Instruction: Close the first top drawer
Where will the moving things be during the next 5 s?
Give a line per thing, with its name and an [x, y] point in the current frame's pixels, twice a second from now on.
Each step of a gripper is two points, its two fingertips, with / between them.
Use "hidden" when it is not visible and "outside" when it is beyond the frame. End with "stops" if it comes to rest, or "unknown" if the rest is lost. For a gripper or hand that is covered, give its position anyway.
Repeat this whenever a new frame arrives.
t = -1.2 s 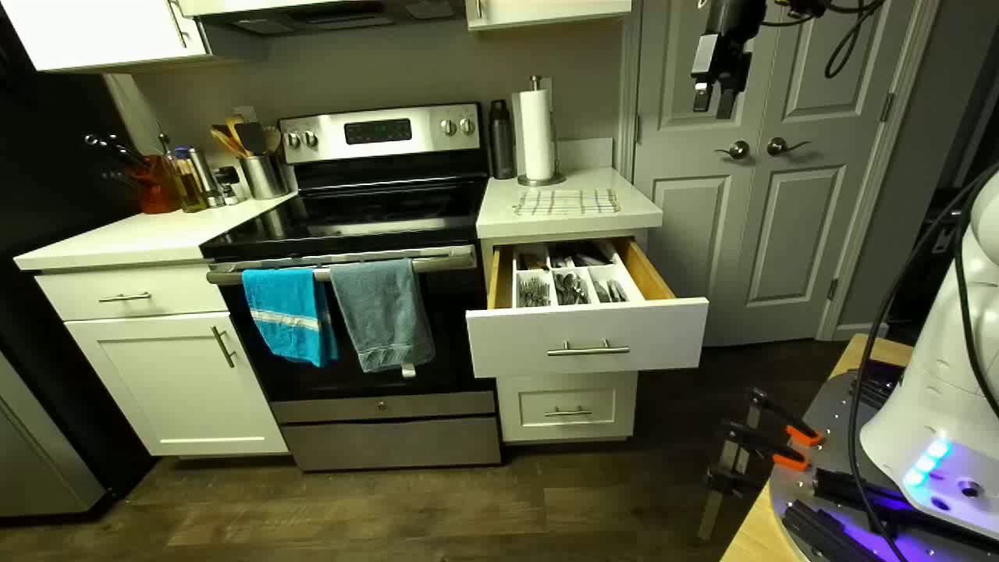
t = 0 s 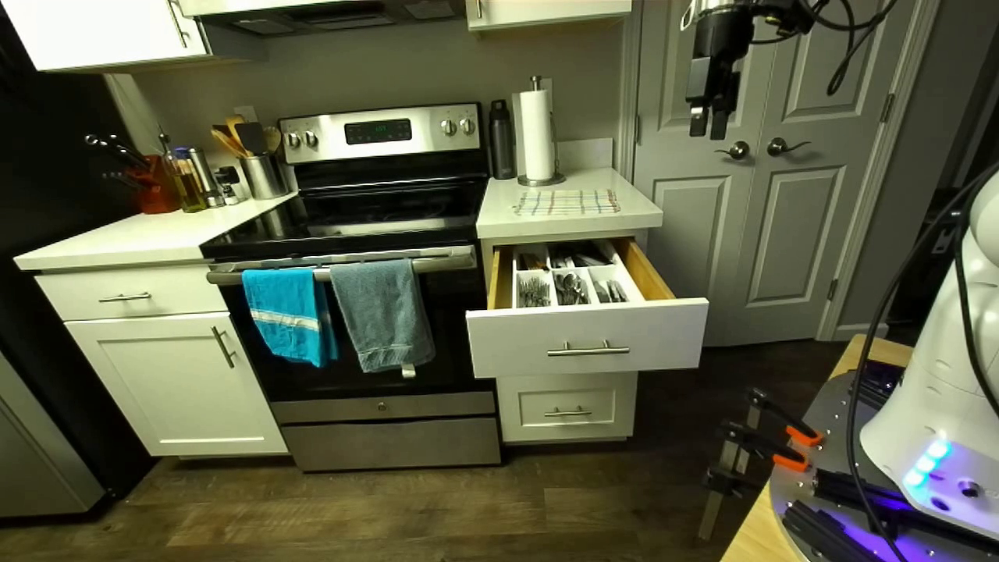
white cutlery drawer: [584, 311] [584, 311] [584, 311] [584, 311] [584, 311] [584, 311] [584, 311] [583, 309] [581, 302] [576, 291] [574, 286]
gripper: [718, 140]/[698, 137] [729, 217]/[723, 224] [725, 262]/[720, 276] [689, 279]/[677, 293] [686, 293]/[672, 304] [685, 298]/[672, 310] [689, 346]/[676, 361] [677, 349]/[665, 367] [670, 333]/[656, 349] [665, 297]/[648, 308] [656, 283]/[639, 294]

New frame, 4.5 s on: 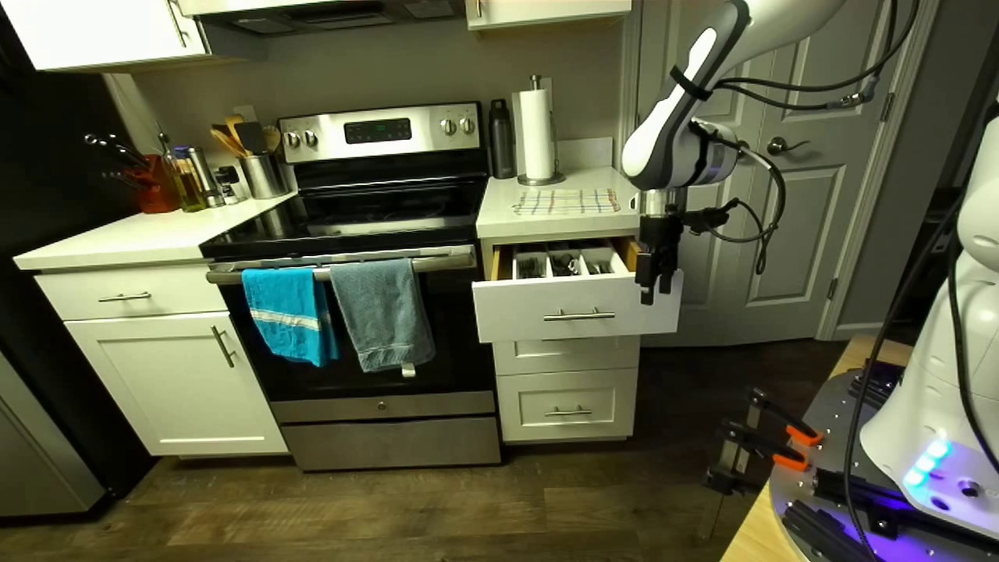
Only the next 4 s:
white cutlery drawer: [576, 290] [573, 285] [573, 284] [573, 284] [571, 281] [570, 276] [568, 272] stops
gripper: [665, 295]/[648, 305] [655, 284]/[638, 295] [656, 302]/[640, 314] [655, 302]/[639, 314] [649, 290]/[633, 302] [640, 275]/[620, 283] [632, 255]/[611, 264] [620, 273]/[599, 275] [619, 276]/[596, 275]

